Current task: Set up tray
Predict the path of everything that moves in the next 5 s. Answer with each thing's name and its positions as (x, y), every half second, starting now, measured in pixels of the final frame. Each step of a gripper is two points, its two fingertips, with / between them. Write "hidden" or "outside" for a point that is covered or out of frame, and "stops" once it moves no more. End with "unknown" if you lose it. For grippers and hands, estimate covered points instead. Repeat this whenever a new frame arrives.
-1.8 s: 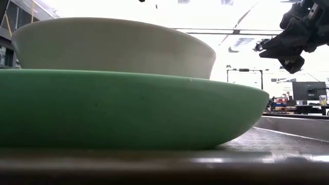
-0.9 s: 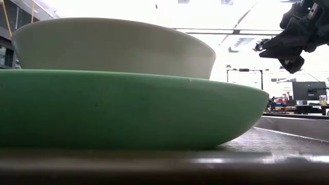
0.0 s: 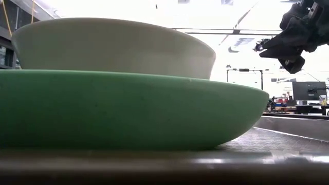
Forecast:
robot's left gripper: outside outside outside outside outside outside outside outside (62, 6)/(58, 4) (58, 11)/(53, 8) (54, 15)/(49, 12)
robot's right gripper: (262, 48)/(261, 53) (262, 48)/(260, 53) (261, 48)/(260, 53) (262, 48)/(260, 53) (261, 47)/(260, 52) (260, 41)/(258, 47) (259, 39)/(258, 45) (258, 35)/(257, 41) stops

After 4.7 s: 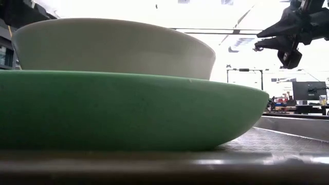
robot's left gripper: (56, 15)/(51, 12) (52, 13)/(47, 10) (48, 12)/(43, 9) (32, 22)/(24, 18) (32, 20)/(24, 16) (32, 20)/(24, 16) (31, 22)/(23, 18) (29, 21)/(20, 17) (26, 21)/(17, 17) stops
robot's right gripper: (256, 37)/(256, 43) (256, 37)/(256, 43) (256, 37)/(255, 43) (257, 36)/(256, 42) (257, 36)/(256, 42) (259, 35)/(257, 41) (262, 31)/(261, 39) (276, 31)/(275, 39) (295, 21)/(294, 31) (294, 21)/(293, 32) (291, 23)/(291, 33)

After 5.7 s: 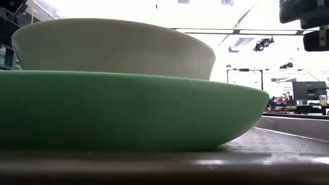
robot's left gripper: (25, 22)/(17, 18) (25, 25)/(16, 21) (25, 25)/(16, 21) (25, 25)/(16, 21) (24, 28)/(15, 24) stops
robot's right gripper: (300, 2)/(301, 13) outside outside outside outside outside outside outside outside outside outside

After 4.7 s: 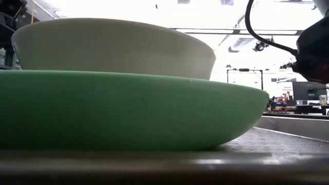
red cloth napkin: hidden hidden hidden hidden hidden hidden hidden (312, 95) (305, 94) (295, 95) (289, 102)
robot's right gripper: outside outside outside outside outside outside outside outside (327, 76)/(327, 76) (277, 79)/(277, 79) (254, 95)/(254, 95)

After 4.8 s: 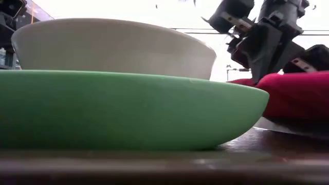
red cloth napkin: (289, 97) (288, 109) (288, 120) (287, 128) stops
robot's right gripper: (254, 84)/(254, 84) (249, 97)/(249, 97) (248, 119)/(248, 119) (234, 120)/(234, 120) (230, 120)/(230, 120) (230, 120)/(230, 120) (223, 117)/(223, 117) (219, 116)/(224, 119) (217, 114)/(221, 117) (223, 117)/(226, 118) (243, 97)/(246, 98)

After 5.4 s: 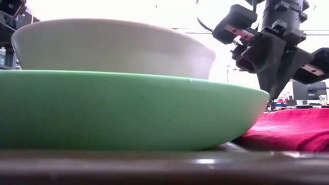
robot's left gripper: (24, 28)/(15, 24) (24, 28)/(15, 24) (25, 23)/(16, 19) (25, 23)/(16, 19) (25, 23)/(16, 19) (25, 23)/(16, 19) (25, 23)/(16, 19) (25, 22)/(16, 18) (28, 6)/(19, 2) (28, 7)/(19, 4) (29, 8)/(20, 5)
robot's right gripper: (265, 93)/(268, 95) (292, 90)/(295, 91) (284, 113)/(288, 115) (303, 128)/(307, 130) (294, 134)/(298, 136) (274, 95)/(277, 98) (294, 74)/(298, 75) (281, 72)/(283, 73) (289, 83)/(291, 84) (292, 84)/(294, 85) (272, 74)/(273, 74)

